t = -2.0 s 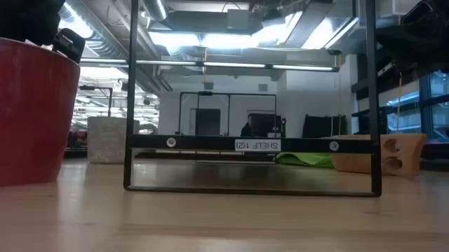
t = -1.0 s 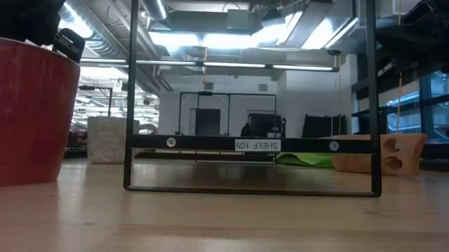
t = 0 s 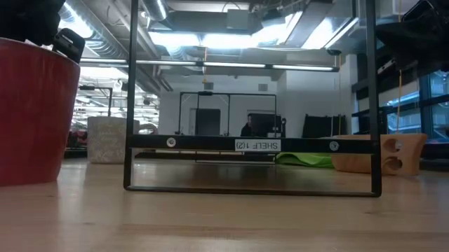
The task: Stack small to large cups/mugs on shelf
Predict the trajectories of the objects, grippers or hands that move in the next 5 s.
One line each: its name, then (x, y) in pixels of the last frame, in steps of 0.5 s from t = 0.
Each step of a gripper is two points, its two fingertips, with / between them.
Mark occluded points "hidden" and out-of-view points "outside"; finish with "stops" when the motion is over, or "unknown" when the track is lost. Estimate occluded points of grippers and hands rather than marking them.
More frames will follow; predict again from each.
robot's left gripper: outside outside outside outside outside outside outside outside outside (32, 18)/(30, 14) (53, 22)/(53, 8)
robot's right gripper: (381, 24)/(381, 24) outside stops

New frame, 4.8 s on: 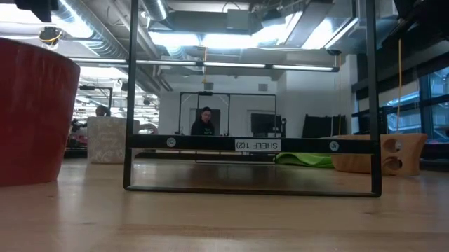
red mug with white handle: (28, 111) (28, 111) (28, 111) (28, 111) (28, 111) (28, 111) (28, 111) (37, 113) (95, 84) (152, 54) (200, 30)
robot's left gripper: (46, 21)/(43, 12) (52, 36)/(53, 25) (53, 53)/(52, 46) (45, 62)/(38, 55) (28, 88)/(19, 82) (37, 95)/(32, 90) (38, 95)/(33, 91) (56, 94)/(55, 93) (106, 49)/(105, 48) (163, 22)/(163, 21) (211, 19)/(211, 19)

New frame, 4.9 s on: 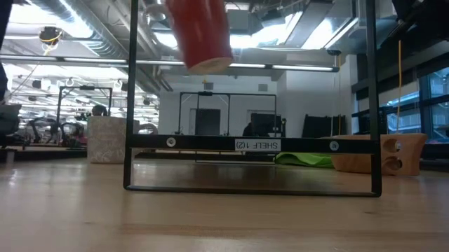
red mug with white handle: (198, 30) (209, 31) (220, 40) (232, 61) (239, 86) (237, 106) (234, 109) (233, 111) (232, 113) (234, 114) (237, 113)
robot's left gripper: (206, 19)/(205, 18) (217, 35)/(216, 34) (232, 16)/(231, 15) (239, 45)/(238, 44) (253, 66)/(252, 66) (242, 90)/(241, 90) (235, 98)/(235, 98) (236, 99)/(236, 99) (232, 105)/(232, 105) (237, 105)/(237, 105) (243, 97)/(243, 96)

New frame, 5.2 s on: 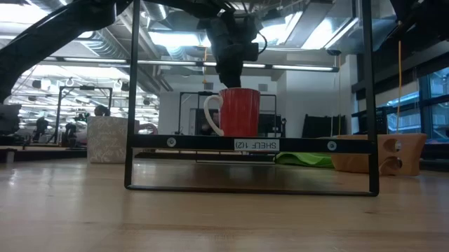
robot's left gripper: (240, 97)/(240, 96) (236, 74)/(236, 73) (220, 66)/(220, 66) (209, 39)/(209, 39) (190, 55)/(190, 55) (200, 79)/(200, 79) (202, 78)/(202, 78) (201, 77)/(201, 77) (201, 90)/(201, 90) (207, 99)/(207, 99) (207, 101)/(207, 101)
robot's right gripper: outside outside outside outside outside outside outside outside outside (298, 16)/(298, 16) (298, 16)/(298, 16)

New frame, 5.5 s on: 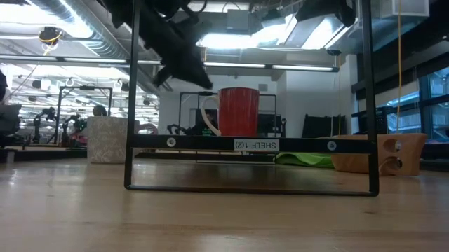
robot's left gripper: (210, 88)/(210, 88) (201, 99)/(201, 99) (203, 103)/(203, 103) (203, 94)/(203, 94) (167, 60)/(167, 60) (160, 41)/(163, 37) (124, 53)/(126, 50) (115, 78)/(118, 78) (112, 97)/(113, 97) (145, 104)/(145, 104) (151, 107)/(151, 107)
robot's right gripper: (298, 16)/(298, 16) (296, 13)/(296, 13) (296, 13)/(296, 13) (296, 13)/(296, 13) outside outside outside outside outside stops

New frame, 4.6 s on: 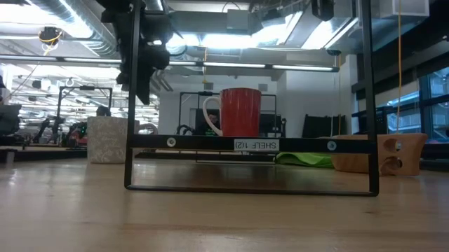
gray floral patterned mug: (114, 140) (114, 140) (114, 140) (114, 140) (113, 140) (110, 139) (112, 139) (113, 139) (127, 138) stops
robot's left gripper: (147, 103)/(147, 103) (151, 114)/(151, 114) (155, 122)/(155, 122) (151, 123)/(151, 123) (124, 125)/(124, 125) (100, 137)/(100, 137) (107, 121)/(107, 121) (89, 129)/(89, 129) (81, 118)/(81, 118) (113, 101)/(113, 101) (145, 113)/(145, 113)

